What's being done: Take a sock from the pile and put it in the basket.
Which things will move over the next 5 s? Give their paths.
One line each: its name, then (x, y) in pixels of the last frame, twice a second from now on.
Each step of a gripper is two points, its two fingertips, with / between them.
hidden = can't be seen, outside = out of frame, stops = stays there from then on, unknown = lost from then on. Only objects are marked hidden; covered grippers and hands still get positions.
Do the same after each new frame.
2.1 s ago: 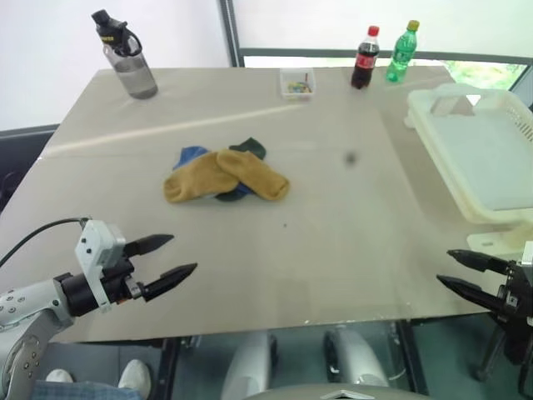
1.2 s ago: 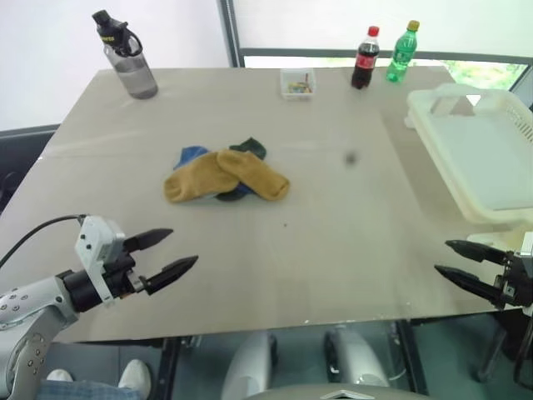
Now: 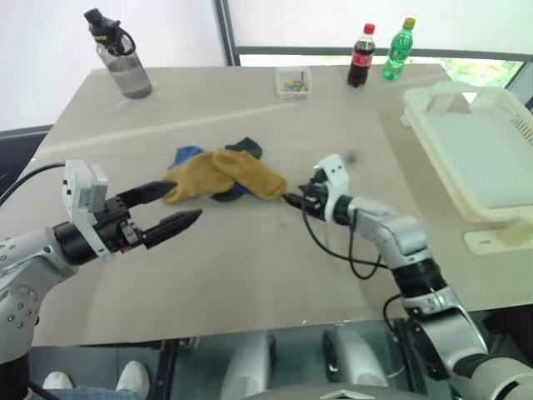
mustard yellow sock: (252, 174) (243, 175) (243, 175) (289, 188) (346, 198) (361, 183) (320, 209) (315, 209) (315, 209) (314, 212) (311, 225)
left gripper: (177, 183)/(202, 210) (184, 206)/(206, 237) (184, 211)/(206, 242) (192, 205)/(212, 236) (203, 198)/(222, 230) (204, 200)/(221, 232) (203, 200)/(221, 231) (204, 197)/(222, 228) (206, 199)/(224, 230) (207, 199)/(224, 230) (219, 202)/(235, 233)
right gripper: (297, 187)/(282, 196) (279, 184)/(268, 193) (277, 188)/(274, 193) (324, 198)/(321, 201) (370, 199)/(368, 202) (334, 179)/(331, 182) (301, 204)/(295, 208) (312, 185)/(297, 192) (341, 186)/(330, 191) (346, 199)/(340, 202) (346, 220)/(342, 223)

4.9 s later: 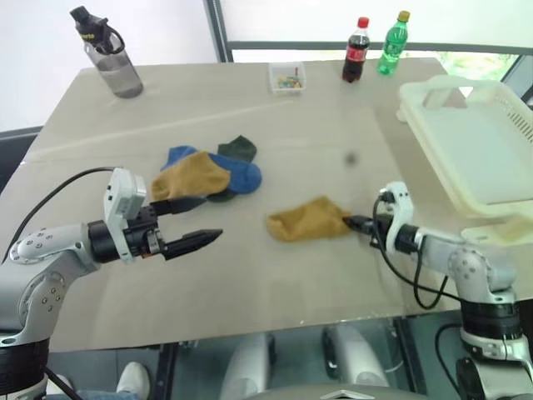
mustard yellow sock: (311, 222) (311, 238) (305, 241) stops
left gripper: (207, 199)/(223, 230) (266, 215)/(283, 244) (277, 233)/(296, 263) (281, 205)/(302, 235) (281, 248)/(297, 277) (277, 242)/(293, 273) (258, 220)/(278, 250) (189, 188)/(217, 212) (169, 190)/(201, 211) (148, 193)/(184, 210) (182, 182)/(212, 201)
right gripper: (346, 217)/(342, 220) (346, 232)/(343, 234) (342, 236)/(340, 238) (344, 235)/(341, 238) (345, 233)/(341, 236) (352, 234)/(345, 237) (364, 215)/(352, 219) (326, 176)/(314, 183) (297, 179)/(287, 190) (267, 182)/(259, 197) (355, 184)/(346, 203)

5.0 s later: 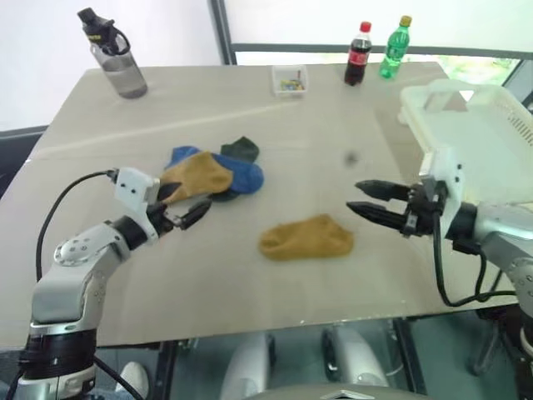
mustard yellow sock: (306, 238) (306, 238) (306, 238) (306, 238) (306, 238) (306, 238) (315, 240) stops
mustard yellow sock: (195, 177) (195, 177) (199, 177) (200, 177) (197, 176) (198, 209) (235, 221) (271, 219) (303, 199) (315, 192) (302, 199)
left gripper: (182, 182)/(212, 201) (184, 181)/(212, 198) (180, 182)/(209, 202) (153, 180)/(187, 202) (171, 188)/(182, 198) (168, 225)/(174, 229) (211, 224)/(215, 228) (256, 209)/(258, 213) (294, 190)/(297, 194) (304, 193)/(307, 197) (285, 204)/(288, 208)
right gripper: (355, 184)/(346, 203) (381, 184)/(371, 203) (381, 184)/(371, 203) (380, 185)/(369, 203) (380, 184)/(368, 203) (380, 185)/(369, 205) (380, 188)/(369, 208) (381, 190)/(369, 209) (381, 189)/(368, 208) (376, 190)/(363, 208) (352, 196)/(339, 210)

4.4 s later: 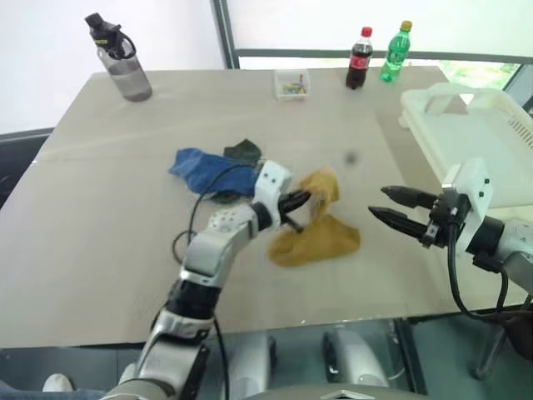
mustard yellow sock: (318, 191) (305, 198) (291, 205) (283, 210) (283, 212) (301, 198) (301, 202) (298, 207) (296, 210) (297, 209) (313, 216)
left gripper: (308, 191)/(311, 195) (289, 202)/(292, 206) (270, 213)/(273, 217) (259, 220)/(262, 224) (260, 223)/(263, 227) (285, 217)/(288, 222) (280, 215)/(282, 219) (278, 217)/(281, 221) (277, 219)/(280, 223) (276, 222)/(279, 226) (291, 233)/(294, 237)
right gripper: (381, 188)/(368, 208) (357, 194)/(344, 209) (333, 201)/(319, 211) (315, 210)/(302, 219) (311, 217)/(306, 220) (318, 204)/(314, 207) (322, 208)/(318, 210) (320, 208)/(305, 215) (316, 208)/(296, 218) (314, 201)/(306, 205) (331, 203)/(325, 206)

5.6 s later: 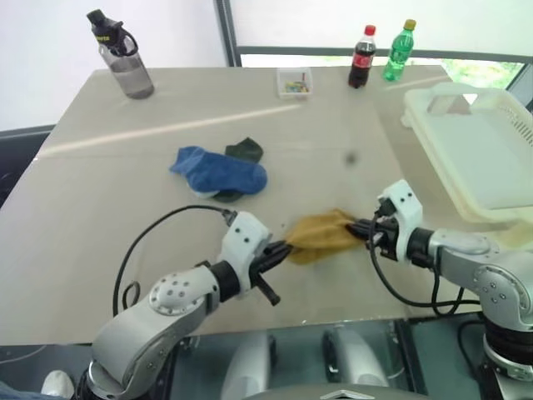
mustard yellow sock: (326, 238) (326, 238) (319, 238) (312, 237) (311, 239) (309, 241) (307, 242) stops
mustard yellow sock: (321, 230) (321, 230) (315, 226) (310, 222) (310, 229) (309, 230) (306, 232) stops
left gripper: (289, 242)/(292, 248) (293, 242)/(297, 247) (289, 232)/(292, 236) (284, 221)/(287, 225) (282, 228)/(286, 233) (280, 227)/(284, 232) (278, 230)/(283, 235) (278, 232)/(282, 237) (277, 235)/(281, 239) (272, 229)/(281, 237) (263, 219)/(281, 234)
right gripper: (351, 223)/(345, 226) (351, 221)/(345, 223) (347, 223)/(341, 225) (343, 225)/(338, 227) (347, 230)/(342, 233) (344, 234)/(339, 237) (341, 236)/(334, 241) (339, 235)/(330, 243) (338, 234)/(325, 245) (334, 235)/(319, 247) (332, 239)/(318, 250)

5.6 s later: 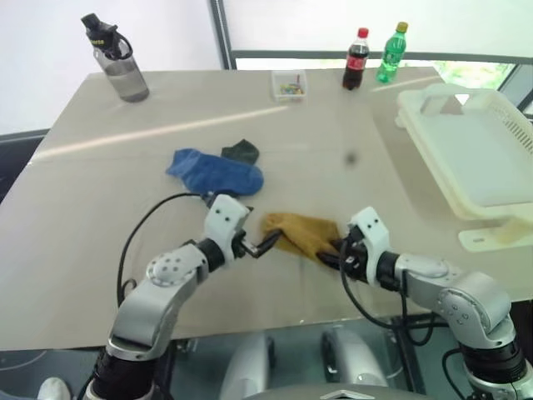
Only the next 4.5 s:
mustard yellow sock: (304, 239) (304, 239) (305, 238) (309, 238) (311, 235) (316, 228) (323, 232) (329, 232) (333, 232) (335, 232)
mustard yellow sock: (302, 234) (303, 233) (304, 233) (308, 233) (311, 229) (315, 223) (322, 225) (329, 226) (333, 227) (334, 227)
left gripper: (253, 208)/(281, 231) (255, 227)/(281, 226) (265, 231)/(273, 232) (279, 223)/(286, 225) (301, 215)/(308, 217) (301, 188)/(305, 190) (321, 203)/(325, 206) (329, 228)/(333, 231) stops
right gripper: (330, 242)/(316, 254) (330, 242)/(316, 254) (330, 242)/(317, 253) (331, 241)/(317, 252) (330, 239)/(317, 251) (330, 234)/(316, 246) (330, 234)/(317, 246) (332, 234)/(319, 246) (369, 223)/(346, 236) (356, 209)/(333, 214)

